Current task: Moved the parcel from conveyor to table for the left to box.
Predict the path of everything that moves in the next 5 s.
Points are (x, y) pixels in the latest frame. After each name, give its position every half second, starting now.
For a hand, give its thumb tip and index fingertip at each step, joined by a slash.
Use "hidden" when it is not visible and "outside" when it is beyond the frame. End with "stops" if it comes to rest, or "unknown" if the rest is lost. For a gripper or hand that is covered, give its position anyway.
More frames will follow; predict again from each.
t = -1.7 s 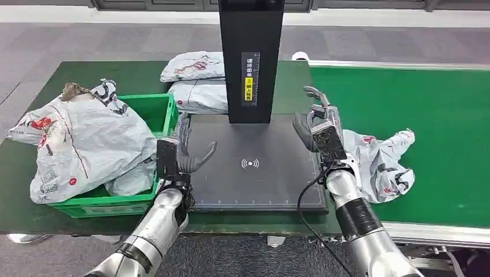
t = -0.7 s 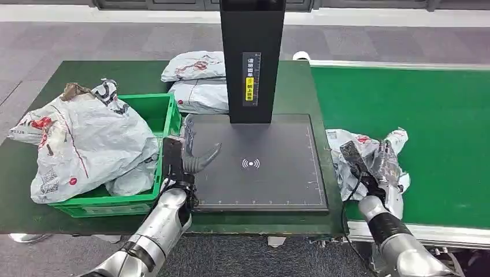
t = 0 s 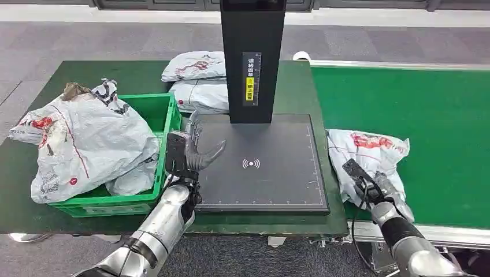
white plastic parcel: (366, 165) (361, 166) (357, 167) (348, 147) (333, 130) (312, 131) (289, 140) (283, 144) stops
left robot hand: (225, 141)/(197, 111) (225, 139)/(197, 109) (225, 138)/(197, 107) (224, 139)/(194, 109) (224, 138)/(194, 109) (227, 137)/(198, 107) (230, 136)/(202, 105) (232, 134)/(204, 103) (232, 133)/(206, 102) (242, 135)/(216, 100) (264, 144)/(241, 102)
right robot hand: (363, 182)/(379, 172) (357, 180)/(372, 171) (351, 179)/(366, 171) (337, 149)/(351, 132) (320, 109)/(332, 86) (286, 113)/(291, 90) (242, 148)/(237, 127) (232, 152)/(228, 127) (257, 129)/(268, 93) (319, 108)/(331, 83) (350, 115)/(361, 94)

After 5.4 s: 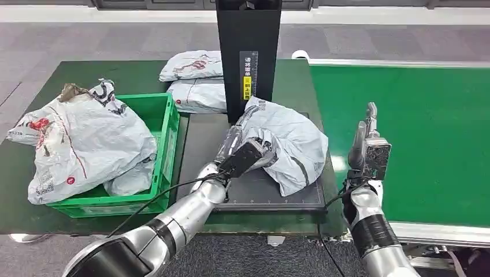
white plastic parcel: (283, 145) (283, 146) (276, 155) (245, 134) (208, 113) (144, 95) (80, 88) (76, 110) (85, 117) (82, 115) (80, 115)
left robot hand: (274, 155)/(256, 106) (274, 161)/(273, 138) (262, 173)/(266, 158) (229, 134)/(223, 118) (189, 101)/(174, 82) (120, 87)/(104, 63) (27, 88)/(8, 62) (32, 109)/(22, 79) (52, 116)/(47, 85) (35, 104)/(17, 68) outside
right robot hand: (361, 122)/(371, 103) (359, 135)/(367, 115) (364, 135)/(371, 116) (365, 136)/(373, 118) (366, 139)/(374, 120) (370, 144)/(378, 126) (378, 157)/(386, 139) (385, 161)/(393, 145) (389, 160)/(398, 143) (385, 156)/(390, 138) (382, 149)/(387, 130)

